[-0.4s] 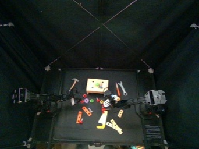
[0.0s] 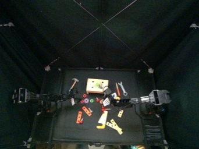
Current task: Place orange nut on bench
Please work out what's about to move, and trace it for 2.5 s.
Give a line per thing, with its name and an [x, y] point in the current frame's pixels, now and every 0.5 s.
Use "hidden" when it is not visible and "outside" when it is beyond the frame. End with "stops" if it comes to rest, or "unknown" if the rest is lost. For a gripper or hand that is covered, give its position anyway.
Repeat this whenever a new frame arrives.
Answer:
robot's right gripper: [104, 98] [99, 87] [94, 81] stops

